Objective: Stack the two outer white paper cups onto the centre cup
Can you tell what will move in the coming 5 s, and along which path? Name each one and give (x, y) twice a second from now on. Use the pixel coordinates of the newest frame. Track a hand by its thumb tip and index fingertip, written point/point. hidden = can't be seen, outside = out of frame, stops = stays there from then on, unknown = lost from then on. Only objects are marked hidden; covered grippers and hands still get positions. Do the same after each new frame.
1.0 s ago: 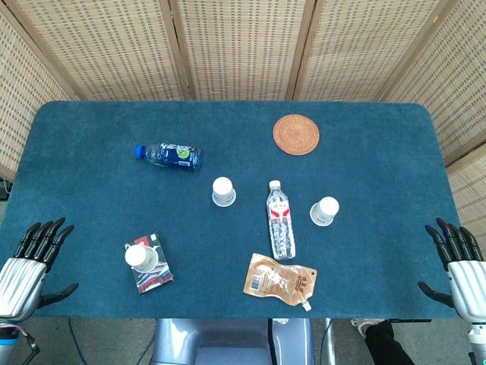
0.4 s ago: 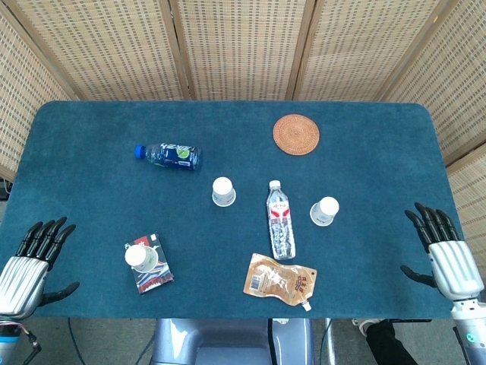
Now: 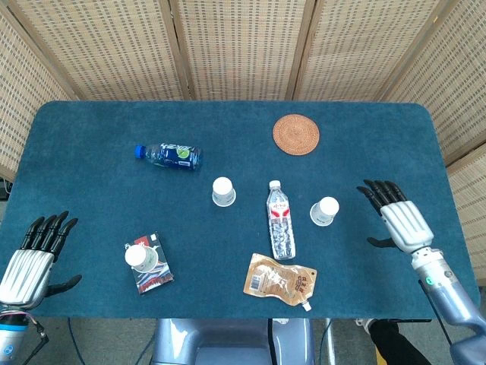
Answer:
white paper cup: (324, 211) (324, 211) (324, 211) (315, 204) (276, 183) (226, 179) (220, 186) (223, 187) (223, 190) stops
left robot hand: (80, 276)/(77, 219) (81, 272)/(77, 215) (82, 271)/(78, 215) (82, 270)/(78, 213) (81, 264)/(76, 207) (78, 260)/(71, 202) (76, 257)/(68, 200) (78, 258)/(72, 201) (85, 261)/(81, 204) (101, 264)/(104, 208) (125, 267)/(140, 220)
right robot hand: (368, 239)/(358, 187) (339, 225)/(329, 183) (330, 217)/(324, 194) (320, 211)/(315, 188) (282, 191)/(274, 167) (230, 185)/(219, 163) (222, 191)/(211, 169) (236, 188)/(221, 160) (260, 184)/(237, 141) (323, 198)/(302, 148) (386, 236)/(381, 183)

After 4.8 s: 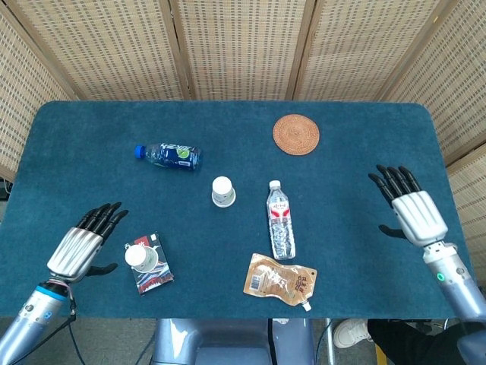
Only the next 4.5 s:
white paper cup: (141, 258) (141, 258) (141, 258) (141, 258) (146, 244) (154, 220) (194, 196) (220, 183) (223, 187) (223, 190)
left robot hand: (117, 265)/(128, 211) (137, 270)/(159, 234) (131, 269)/(150, 236) (131, 270)/(146, 246) (135, 256)/(148, 232) (143, 231)/(155, 207) (186, 205)/(198, 181) (214, 190)/(224, 167) (214, 188)/(226, 153) (208, 184)/(226, 130)
right robot hand: (380, 227)/(369, 175) (396, 251)/(399, 195) (397, 249)/(400, 194) (398, 248)/(402, 193) (397, 248)/(401, 193) (396, 248)/(400, 192) (398, 246)/(404, 190) (401, 243)/(408, 188) (404, 243)/(412, 187) (404, 243)/(412, 188)

